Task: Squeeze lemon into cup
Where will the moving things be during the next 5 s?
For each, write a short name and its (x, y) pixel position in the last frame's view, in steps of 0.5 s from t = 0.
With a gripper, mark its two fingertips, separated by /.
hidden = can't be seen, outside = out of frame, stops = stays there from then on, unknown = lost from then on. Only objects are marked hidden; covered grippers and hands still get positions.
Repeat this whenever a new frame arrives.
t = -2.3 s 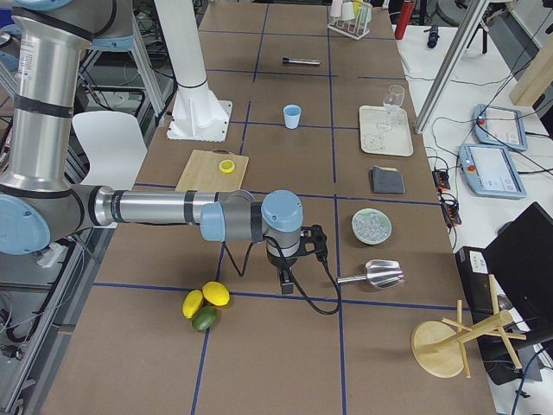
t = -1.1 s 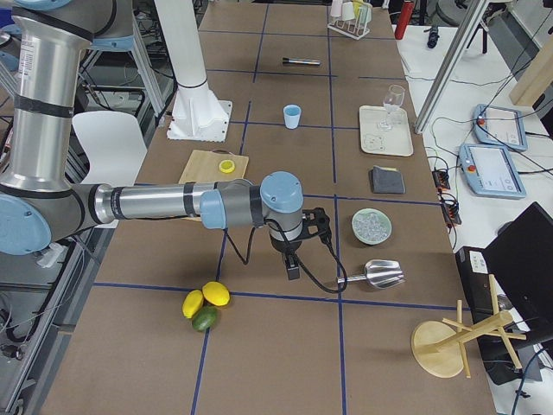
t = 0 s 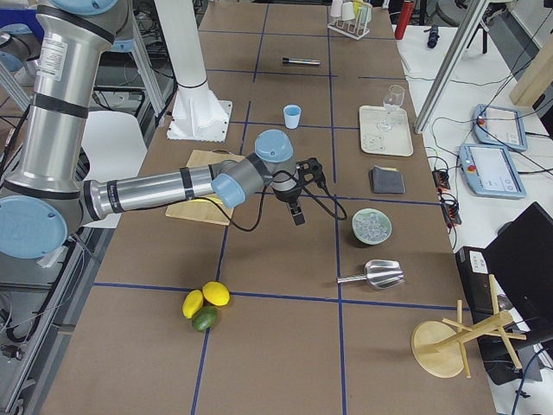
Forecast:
yellow lemon slice: hidden hidden hidden (226, 165) (227, 165) (227, 165) (227, 165) (228, 165) (229, 159) (230, 148) (241, 130)
robot's right gripper: (291, 200)/(300, 224) (273, 166)/(276, 187) (248, 157)/(247, 175) (231, 153)/(229, 170) (231, 155)/(229, 171) (230, 158)/(228, 174) (228, 159)/(227, 174) (228, 163)/(228, 174) (229, 161)/(228, 172) (228, 153)/(228, 159) (235, 140)/(235, 144)

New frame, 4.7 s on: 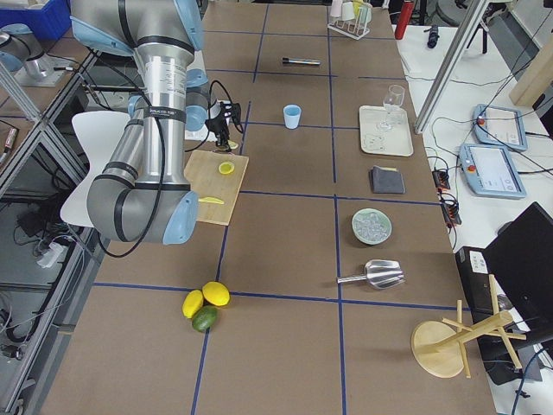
yellow lemon slice: (231, 144) (246, 122) (264, 105) (284, 98) (296, 93) hidden hidden hidden hidden hidden hidden
robot's right gripper: (230, 149)/(229, 153) (239, 131)/(239, 134) (264, 106)/(263, 109) (287, 95)/(286, 98) (295, 102)/(295, 103) (295, 104)/(294, 110) (294, 98)/(293, 110) (299, 97)/(301, 109) (321, 111)/(327, 125) (344, 142)/(356, 158) (330, 214)/(342, 236)

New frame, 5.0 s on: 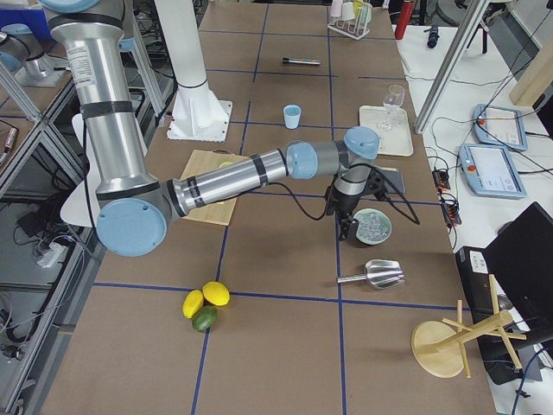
steel muddler with black tip: (301, 61) (301, 61) (301, 61) (301, 61) (301, 61) (301, 61) (301, 61) (301, 61) (301, 60) (309, 59) (317, 57)
robot's left gripper: outside (335, 9)/(328, 17) (328, 28)/(325, 35) (322, 43)/(320, 49) (320, 52)/(318, 58) (319, 56)/(317, 63) (318, 58)/(316, 65) (318, 60)/(316, 66) (317, 63)/(316, 66) (317, 62)/(316, 64) (330, 57)/(328, 59)
robot's right gripper: (333, 208)/(345, 230) (310, 252)/(317, 279) (304, 258)/(309, 286) stops

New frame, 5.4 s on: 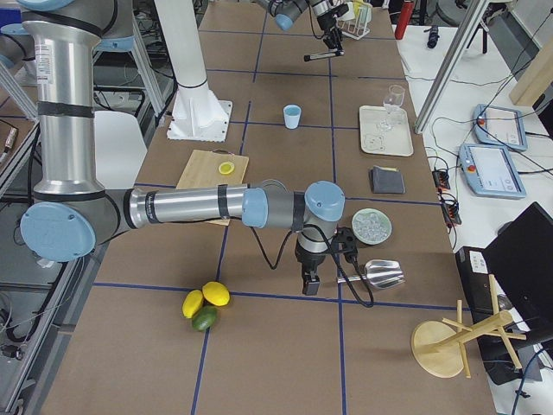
steel muddler with black tip: (323, 55) (317, 62) (312, 70) (306, 77) (302, 87) (300, 95) (301, 97) (310, 92) (319, 87) (320, 78) (312, 66)
robot's left gripper: (342, 53)/(340, 55) (345, 50)/(341, 52) (324, 65)/(319, 66) (314, 64)/(309, 65) (311, 77)/(305, 78) (309, 87)/(304, 88) (310, 81)/(305, 82) (326, 63)/(320, 63) (339, 75)/(335, 77) (340, 75)/(337, 77) (331, 65)/(329, 69)
robot's right gripper: (301, 263)/(306, 292) (298, 267)/(301, 297) (296, 271)/(299, 301) (296, 274)/(297, 305) stops

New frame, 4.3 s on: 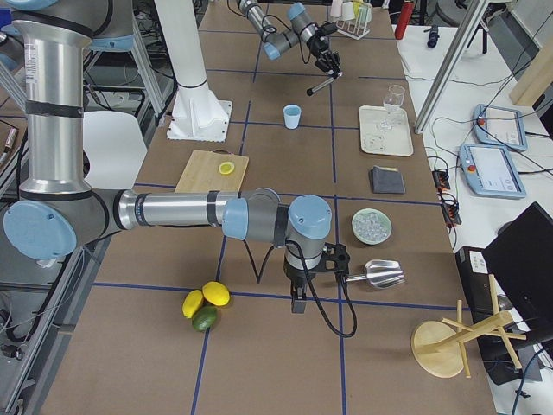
steel muddler with black tip: (324, 84) (316, 71) (309, 62) (304, 60) (300, 58) stops
robot's left gripper: (341, 76)/(338, 78) (336, 70)/(333, 73) (325, 62)/(325, 65) (319, 60)/(319, 63) (315, 57)/(314, 61) (315, 53)/(314, 64) (323, 33)/(321, 45) outside outside outside outside
robot's right gripper: (295, 276)/(296, 308) (295, 277)/(295, 308) (295, 277)/(295, 309) (296, 276)/(297, 307) (297, 275)/(298, 306) (296, 275)/(297, 307) (296, 275)/(297, 307) (296, 273)/(297, 305) (296, 268)/(297, 299) stops

